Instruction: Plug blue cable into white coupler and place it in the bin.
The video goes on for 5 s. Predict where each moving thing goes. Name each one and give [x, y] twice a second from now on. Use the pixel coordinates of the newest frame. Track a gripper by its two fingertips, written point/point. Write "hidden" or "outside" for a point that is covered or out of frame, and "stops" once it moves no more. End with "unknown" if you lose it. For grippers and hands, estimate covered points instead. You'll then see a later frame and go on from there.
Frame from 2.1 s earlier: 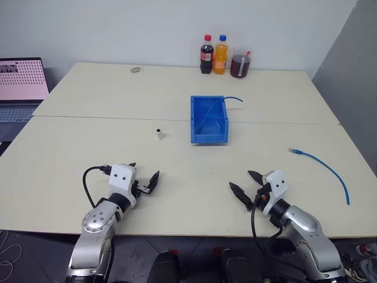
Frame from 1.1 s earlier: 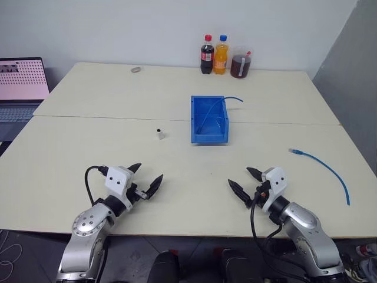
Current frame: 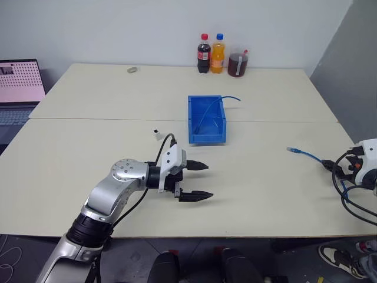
blue network cable: [326, 168] [323, 167] [318, 167] [266, 171] [214, 175] [214, 175] [216, 175] [219, 175] [220, 175] [236, 163] [258, 147]
left gripper: [209, 167]/[214, 195] [209, 167]/[214, 194] [208, 166]/[213, 193] [181, 172]/[188, 195] [154, 177]/[163, 198] [162, 173]/[170, 193] [173, 171]/[180, 187] [181, 172]/[185, 181] [185, 175]/[187, 180] [192, 166]/[195, 170] [201, 153]/[204, 157]
right gripper: [320, 160]/[345, 157] [323, 168]/[335, 165] [322, 172]/[324, 170] [271, 172]/[273, 170] [220, 172]/[221, 170] [226, 190]/[227, 171] [222, 195]/[225, 173] [220, 197]/[224, 174] [218, 194]/[223, 171] [213, 185]/[221, 166] [208, 172]/[218, 159]

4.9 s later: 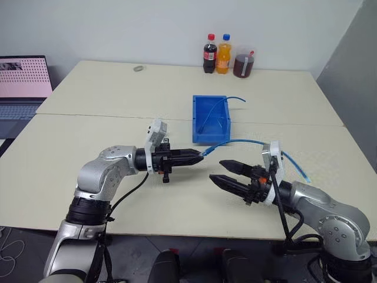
blue network cable: [257, 148] [258, 143] [257, 144] [254, 146] [252, 147] [254, 148] [253, 149] [254, 149] [254, 149] [258, 152] [263, 155]
white coupler: hidden hidden hidden hidden hidden hidden [161, 132] [161, 132] [161, 132] [170, 146] [180, 164]
left gripper: [201, 153]/[204, 157] [201, 152]/[204, 156] [201, 153]/[204, 157] [200, 151]/[204, 159] [189, 146]/[195, 159] [163, 136]/[174, 150] [151, 127]/[166, 139] [155, 126]/[170, 136] [161, 129]/[169, 133] [171, 143]/[176, 148] [183, 161]/[186, 168]
right gripper: [209, 176]/[219, 162] [202, 155]/[213, 147] [201, 152]/[205, 149] [200, 153]/[203, 150] [200, 155]/[203, 151] [202, 156]/[205, 153] [201, 157]/[204, 154] [201, 157]/[204, 154] [201, 158]/[204, 154] [203, 162]/[206, 158] [206, 167]/[208, 162]

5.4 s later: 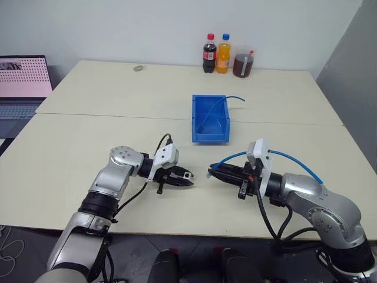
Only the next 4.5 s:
blue network cable: [267, 157] [242, 158] [234, 157] [231, 155] [231, 156] [230, 158] [228, 156] [233, 152] [261, 87] [239, 88]
white coupler: [188, 178] [190, 180] [192, 180] [192, 181] [192, 181] [193, 182] [192, 183] [194, 179] [209, 109] [214, 120]
left gripper: [193, 176]/[194, 184] [195, 178]/[196, 187] [197, 179]/[198, 187] [197, 179]/[199, 187] [197, 179]/[199, 187] [197, 179]/[200, 187] [196, 180]/[199, 187] [194, 172]/[197, 191] [177, 116]/[191, 136] [180, 113]/[194, 133]
right gripper: [208, 170]/[210, 165] [196, 175]/[197, 170] [191, 174]/[193, 169] [189, 174]/[191, 169] [190, 176]/[192, 171] [190, 177]/[192, 172] [188, 177]/[190, 172] [192, 172]/[193, 167] [211, 102]/[213, 97] [219, 111]/[226, 100]

